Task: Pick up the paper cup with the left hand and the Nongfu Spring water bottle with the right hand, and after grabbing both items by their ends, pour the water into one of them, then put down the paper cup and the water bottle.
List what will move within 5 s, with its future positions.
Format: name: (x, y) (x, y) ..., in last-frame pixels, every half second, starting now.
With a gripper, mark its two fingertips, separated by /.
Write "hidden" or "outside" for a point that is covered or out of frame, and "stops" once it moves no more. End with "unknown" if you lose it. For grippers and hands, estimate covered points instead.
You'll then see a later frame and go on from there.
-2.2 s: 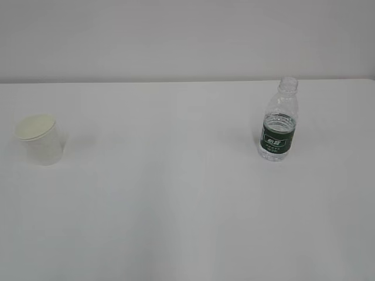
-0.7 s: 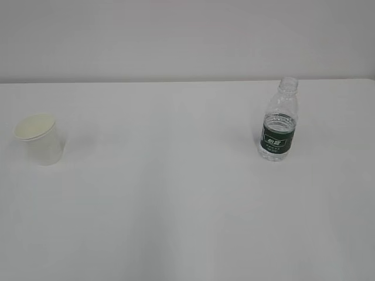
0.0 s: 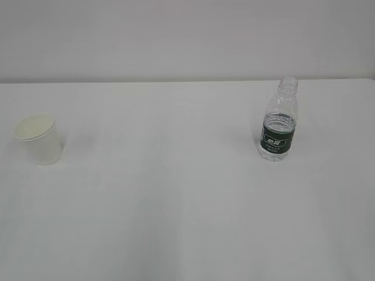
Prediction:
robot's left gripper: outside outside outside outside outside outside outside/(9, 84) outside/(25, 93) (1, 100)/(38, 99) (6, 108)/(41, 109) (2, 142)/(37, 143)
robot's right gripper: outside outside outside outside outside outside (349, 97)/outside (332, 102)/(369, 96) (326, 108)/(361, 101) (305, 137)/(336, 132) (295, 156)/(324, 152)

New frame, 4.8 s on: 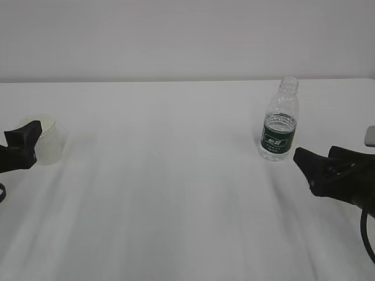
robot's left gripper: outside/(33, 126) (15, 159)/(47, 160) (27, 163)/(56, 167) (33, 163)/(60, 168) stops
robot's right gripper: (296, 158)/(325, 155) (294, 151)/(323, 146) (282, 158)/(310, 152) (269, 154)/(299, 148) (262, 147)/(291, 141) (258, 141)/(286, 136) (256, 138)/(283, 133) (256, 136)/(282, 131) (259, 135)/(277, 132) (259, 135)/(276, 132) (255, 140)/(272, 135)

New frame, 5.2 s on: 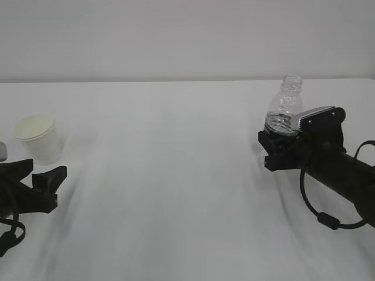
white paper cup: (40, 140) (40, 140) (40, 140) (40, 140) (40, 140) (39, 140) (35, 138) (34, 137) (34, 136) stops
clear water bottle with green label: (282, 121) (302, 123) (312, 129) stops
robot's left gripper: (33, 164)/(60, 168) (33, 164)/(60, 168) (16, 163)/(55, 166) (13, 151)/(53, 150) (3, 159)/(42, 154) (18, 160)/(55, 156) (4, 152)/(41, 146) (25, 153)/(60, 151) (23, 142)/(58, 139) (16, 139)/(51, 135) (21, 138)/(49, 136)
robot's right gripper: (259, 139)/(277, 132) (279, 142)/(299, 134) (285, 149)/(306, 141) stops

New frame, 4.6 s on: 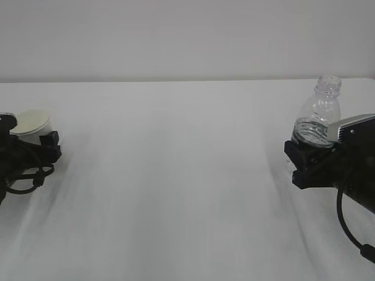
white paper cup: (35, 135) (35, 134) (44, 134) (68, 131) (101, 139) (136, 150) (171, 162) (194, 171) (214, 177) (216, 173) (218, 176)
clear water bottle with green label: (312, 130) (312, 130) (312, 130) (312, 130) (312, 130) (312, 130) (312, 130) (313, 135) (316, 137) (325, 129) (337, 124)
robot's left gripper: (16, 139)/(51, 135) (23, 138)/(49, 136) (34, 136)/(56, 136) (62, 130)/(81, 134) (97, 139)/(112, 147) (139, 150)/(151, 161) (173, 153)/(183, 167) (200, 162)/(206, 178) (214, 165)/(221, 183) (216, 161)/(223, 178) (219, 164)/(225, 182)
robot's right gripper: (286, 148)/(306, 141) (286, 148)/(306, 141) (286, 148)/(306, 141) (286, 148)/(306, 141) (286, 148)/(306, 141) (286, 148)/(306, 141) (286, 148)/(306, 141) (287, 154)/(307, 146) (289, 155)/(310, 146) (296, 147)/(318, 137) (308, 145)/(331, 134)

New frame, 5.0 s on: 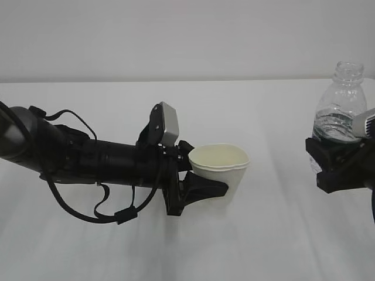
white paper cup: (218, 176) (227, 179) (237, 183) (244, 185) (249, 185) (254, 186) (257, 186) (261, 186) (264, 190) (268, 193) (267, 193)
clear water bottle with green label: (337, 124) (339, 128) (340, 132) (341, 135) (343, 137) (345, 139) (344, 137) (343, 135) (341, 135) (339, 135) (338, 137)
robot's left gripper: (219, 164)/(225, 182) (241, 182)/(248, 203) (241, 174)/(250, 194) (243, 175)/(252, 194) (252, 181)/(262, 201) (253, 175)/(263, 194) (254, 171)/(265, 190) (260, 174)/(270, 194) (267, 180)/(278, 201) stops
robot's right gripper: (308, 145)/(331, 134) (312, 149)/(336, 138) (316, 158)/(338, 144) (323, 158)/(344, 139) (337, 157)/(355, 134) (339, 156)/(354, 131) (340, 146)/(355, 120) (339, 145)/(352, 119) (340, 145)/(351, 118) (341, 141)/(350, 114) (342, 139)/(350, 112)

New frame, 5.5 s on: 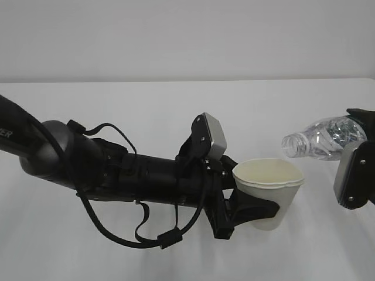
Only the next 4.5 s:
clear water bottle with green label: (337, 138) (337, 134) (336, 133) (336, 132) (335, 129) stops
robot's right gripper: (343, 139)/(349, 112) (344, 135)/(350, 108) (343, 133)/(348, 106) (342, 131)/(347, 104) (341, 128)/(347, 101) (341, 127)/(347, 100) stops

